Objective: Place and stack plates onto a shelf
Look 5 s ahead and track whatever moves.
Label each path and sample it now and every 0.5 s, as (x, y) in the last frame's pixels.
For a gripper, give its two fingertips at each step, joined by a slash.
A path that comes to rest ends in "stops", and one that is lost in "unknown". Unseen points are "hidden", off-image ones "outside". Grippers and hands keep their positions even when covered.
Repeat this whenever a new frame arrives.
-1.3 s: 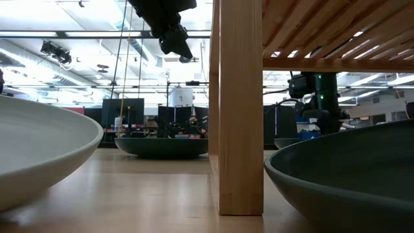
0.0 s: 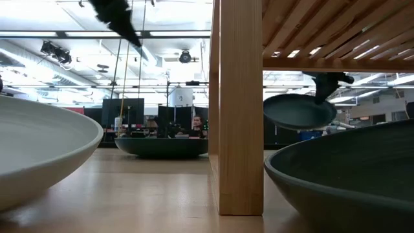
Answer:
robot's left gripper: (139, 44)/(141, 46) (129, 75)/(131, 75) (135, 79)/(137, 77) stops
robot's right gripper: (312, 103)/(312, 103) (303, 77)/(303, 77) (284, 27)/(284, 27) (275, 3)/(275, 3) outside outside (283, 13)/(283, 13) (285, 19)/(285, 21) (285, 19)/(285, 21) (286, 15)/(285, 24) (285, 14)/(283, 29)

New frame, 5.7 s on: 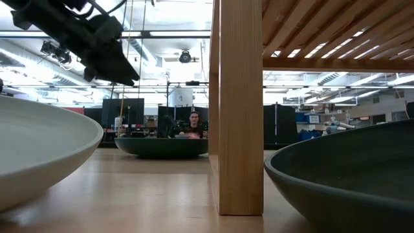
dark green plate: (165, 148) (165, 148) (165, 148) (162, 148) (160, 148) (157, 148) (169, 129) (185, 105) (201, 80) (208, 57) (208, 55)
robot's left gripper: (135, 83)/(139, 78) (121, 104)/(129, 98) (122, 128)/(130, 124) (121, 146)/(130, 143) (120, 149)/(127, 147) (127, 145)/(128, 145) (145, 128)/(146, 128) (168, 97)/(168, 96) (180, 70)/(181, 70) (189, 49)/(189, 49) (190, 47)/(190, 47)
robot's right gripper: (276, 28)/(274, 39) (266, 44)/(267, 51) (265, 47)/(266, 53) (262, 46)/(263, 52) (260, 45)/(262, 52) (260, 45)/(262, 52) (258, 44)/(259, 51) (243, 37)/(245, 44) (235, 39)/(238, 41) stops

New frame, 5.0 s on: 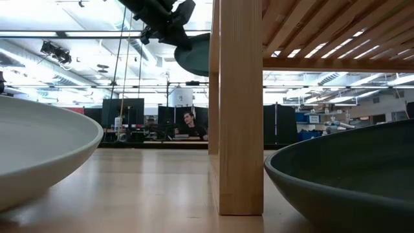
dark green plate: (208, 55) (208, 55) (208, 55) (209, 55) (210, 53) (212, 53) (220, 54) hidden hidden hidden hidden
robot's left gripper: (190, 47)/(190, 47) (190, 47)/(190, 47) (190, 47)/(190, 47) (190, 47)/(190, 47) (190, 46)/(191, 46) (190, 47)/(192, 46) (188, 48)/(195, 45) (185, 53)/(192, 51) (171, 70)/(177, 69) stops
robot's right gripper: (236, 41)/(239, 44) (222, 24)/(225, 29) (231, 37)/(234, 41) (235, 41)/(236, 44) (237, 44)/(237, 45) (237, 45)/(237, 45) (240, 47)/(241, 47) (245, 48)/(245, 48) (262, 23)/(262, 23) (308, 2)/(308, 2) outside

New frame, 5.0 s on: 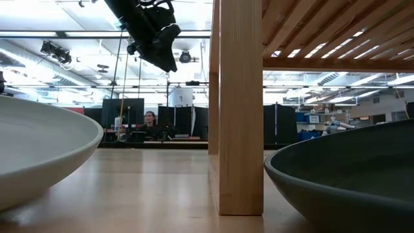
robot's right gripper: outside outside outside outside (401, 5)/(401, 6) (403, 5)/(400, 8) (405, 4)/(400, 8) (407, 1)/(397, 11) outside outside outside

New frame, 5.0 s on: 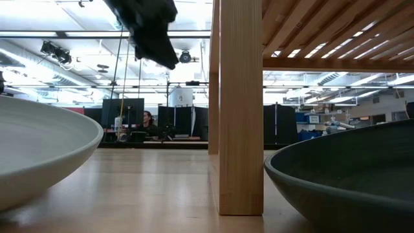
white plate: (23, 149) (23, 149) (23, 149) (23, 149) (21, 147) (14, 138) (7, 129) (10, 44) hidden hidden hidden
robot's left gripper: (175, 68)/(178, 63) (124, 51)/(122, 38) outside outside outside outside outside outside outside outside outside

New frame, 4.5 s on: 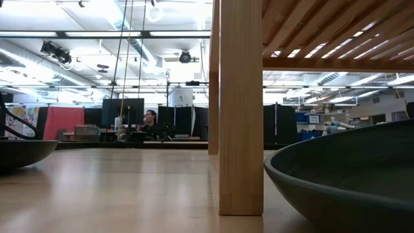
white plate: hidden hidden (173, 11) (173, 11) (173, 12) (173, 13) (173, 13) (174, 15) (181, 16) (189, 17) (217, 6)
robot's left gripper: outside outside (136, 9)/(137, 9) (138, 11)/(138, 11) (138, 11)/(139, 11) (138, 12)/(139, 11) (138, 11)/(139, 11) (139, 10)/(140, 10) (141, 12)/(143, 11) (143, 18)/(150, 15) (147, 27)/(156, 22)
robot's right gripper: outside outside outside/(212, 2) (207, 11)/(211, 14) (207, 6)/(211, 8) (213, 3)/(217, 4) (208, 5)/(212, 7) (208, 7)/(211, 9) (211, 10)/(211, 10) (217, 16)/(218, 16) (238, 15)/(238, 15)

